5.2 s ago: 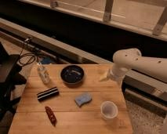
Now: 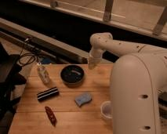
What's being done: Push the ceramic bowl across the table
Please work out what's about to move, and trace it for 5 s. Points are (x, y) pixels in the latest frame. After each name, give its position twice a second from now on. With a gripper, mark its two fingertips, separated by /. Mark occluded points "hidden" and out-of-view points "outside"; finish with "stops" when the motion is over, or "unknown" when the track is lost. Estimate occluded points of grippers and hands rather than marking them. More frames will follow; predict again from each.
robot's right gripper: (90, 69)/(92, 69) (89, 69)/(91, 69) (89, 70)/(91, 70) (87, 71)/(89, 72) (86, 73)/(88, 73) (84, 74)/(86, 74) (84, 74)/(86, 74) (87, 76)/(89, 76) (85, 77)/(90, 78) (85, 77)/(86, 78) (82, 78)/(84, 78)

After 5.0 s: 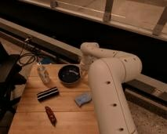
black ceramic bowl: (70, 75) (69, 75) (69, 75) (68, 75) (68, 75) (67, 75) (67, 75) stops
robot's right gripper: (82, 78)/(84, 78) (81, 78)/(82, 79) (81, 79)/(82, 79) (85, 76)/(87, 76) (86, 77)/(87, 77) (81, 79)/(83, 79) (81, 78)/(82, 78) (79, 78)/(80, 78) (78, 78)/(79, 79) (77, 79)/(79, 79) (84, 78)/(86, 78)

